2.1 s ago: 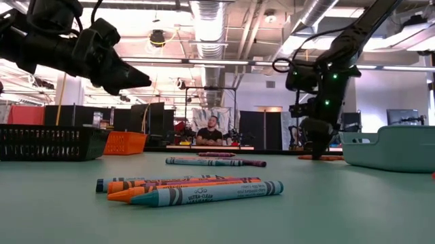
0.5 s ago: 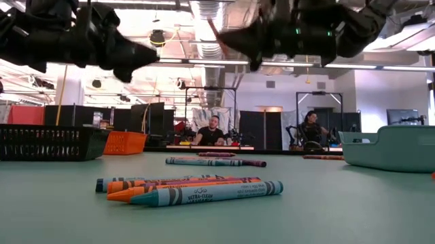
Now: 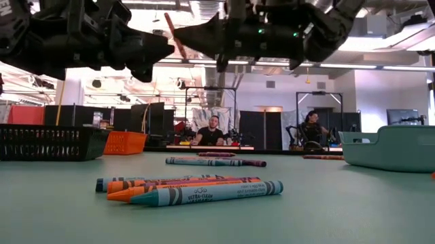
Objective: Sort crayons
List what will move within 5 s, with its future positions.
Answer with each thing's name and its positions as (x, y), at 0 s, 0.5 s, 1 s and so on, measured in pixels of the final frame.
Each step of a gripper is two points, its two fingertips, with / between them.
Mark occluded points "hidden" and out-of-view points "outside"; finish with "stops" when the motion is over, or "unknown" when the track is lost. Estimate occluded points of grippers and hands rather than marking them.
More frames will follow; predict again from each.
orange crayon: (175, 36) (170, 44) (170, 45) (169, 38) (169, 42) (169, 42) (168, 55) (168, 63) hidden hidden hidden
robot's left gripper: (174, 48)/(169, 42) (178, 59)/(172, 53) (162, 54)/(157, 49) (162, 39)/(158, 34) (163, 30)/(159, 24) (169, 28)/(166, 22) (168, 29)/(167, 28) (153, 83)/(153, 83) (130, 113)/(131, 113) (121, 129)/(122, 129) (116, 117)/(121, 118)
robot's right gripper: (174, 36)/(174, 36) (170, 44)/(170, 44) (169, 44)/(169, 44) (167, 36)/(167, 37) (168, 40)/(168, 40) (168, 40)/(168, 40) (168, 42)/(168, 44) (209, 59)/(208, 66) (204, 85)/(203, 90) (202, 89)/(200, 94) (202, 89)/(200, 94)

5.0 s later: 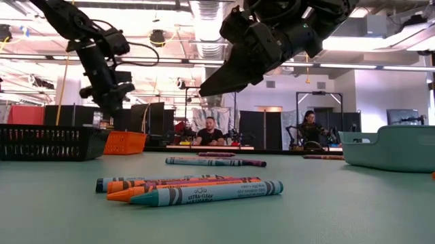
teal crayon: (200, 161) (200, 161) (200, 161) (200, 161) (199, 162) (196, 162) (204, 69) (330, 81) (379, 108) hidden hidden
robot's left gripper: (116, 117)/(121, 118) (156, 88)/(156, 82) (153, 60)/(144, 54) (154, 76)/(145, 72) (154, 77)/(146, 73) (154, 77)/(146, 73) (150, 85)/(141, 81) (151, 82)/(142, 77) (153, 79)/(144, 74) (152, 79)/(144, 75) (151, 82)/(142, 77)
robot's right gripper: (202, 89)/(200, 94) (207, 101)/(207, 105) (214, 120)/(215, 122) (176, 147)/(179, 146) (163, 164)/(168, 161) (175, 170)/(175, 169) (184, 59)/(183, 59) (306, 84)/(306, 84) (356, 116)/(356, 116) (361, 124)/(363, 124) (361, 127)/(365, 127)

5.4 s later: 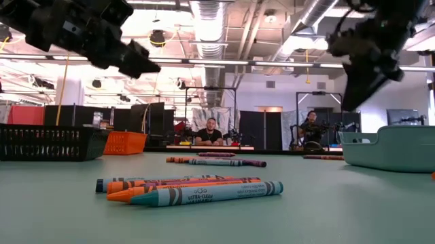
orange crayon: (434, 176) (434, 176) (434, 176) (430, 173) (415, 157) (399, 140) (235, 17) (189, 20) (171, 23) (172, 24) (178, 40)
robot's left gripper: (160, 68)/(152, 63) (179, 58)/(171, 54) (182, 57)/(174, 54) (185, 58)/(178, 55) (184, 59)/(177, 55) (182, 56)/(173, 52) (168, 24)/(153, 17) (174, 30)/(161, 24) (178, 26)/(166, 19) (184, 26)/(180, 24) (188, 46)/(187, 45)
robot's right gripper: (345, 109)/(348, 110) (392, 73)/(387, 78) outside outside outside (380, 132)/(379, 132) (236, 25)/(236, 25) outside (172, 4)/(172, 4) (173, 10)/(173, 10) (188, 16)/(192, 23)

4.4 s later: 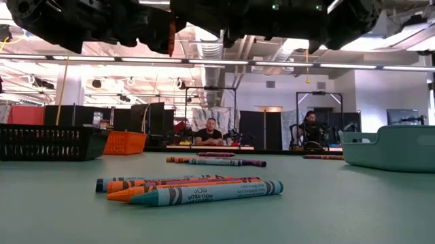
orange crayon: (172, 24) (177, 36) (148, 87) (127, 118) hidden hidden hidden hidden hidden hidden hidden
purple crayon: (237, 163) (237, 163) (237, 163) (237, 163) (237, 163) (237, 163) (237, 163) (237, 163) (236, 162) (233, 144) (206, 91)
teal crayon: (219, 163) (219, 163) (219, 163) (219, 163) (219, 163) (219, 163) (219, 163) (219, 163) (218, 163) (214, 164) (208, 165)
robot's left gripper: (184, 23)/(177, 18) (187, 36)/(186, 36) (158, 91)/(158, 91) (130, 124)/(130, 123) (121, 130)/(125, 130) (130, 127)/(134, 127) (151, 120)/(152, 120) (171, 98)/(165, 95) (169, 101)/(163, 99) (164, 62)/(159, 60) (134, 56)/(125, 49)
robot's right gripper: (173, 10)/(173, 10) (179, 12)/(182, 18) (211, 52)/(214, 59) (206, 73)/(210, 78) (206, 71)/(210, 76) (211, 85)/(215, 88) (227, 107)/(231, 109) (254, 157)/(260, 154) (261, 171)/(265, 167) (267, 167)/(268, 167) (218, 97)/(218, 97)

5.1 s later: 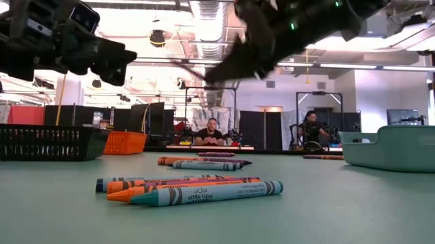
purple crayon: (194, 73) (174, 1) hidden hidden hidden hidden hidden (139, 28) hidden hidden hidden
robot's left gripper: (134, 53)/(125, 47) (133, 19)/(122, 12) (162, 19)/(153, 13) outside outside outside outside outside (108, 72)/(108, 71) (65, 126)/(65, 126) (53, 125)/(48, 125)
robot's right gripper: (204, 79)/(205, 79) (181, 11)/(181, 11) (181, 1)/(181, 1) outside outside (180, 1)/(180, 1) (180, 3)/(180, 8) (200, 13)/(200, 25) (207, 53)/(207, 63) (206, 53)/(206, 63) (211, 59)/(211, 71)

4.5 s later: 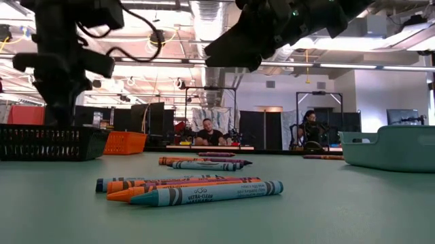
robot's left gripper: (65, 126)/(65, 126) (53, 125)/(48, 125) (42, 92)/(31, 85) (52, 61)/(27, 45) (58, 93)/(12, 72) outside outside outside outside outside outside
robot's right gripper: (206, 53)/(206, 63) (211, 59)/(211, 71) (213, 58)/(212, 69) (214, 49)/(213, 67) outside/(240, 7) outside outside outside outside outside outside

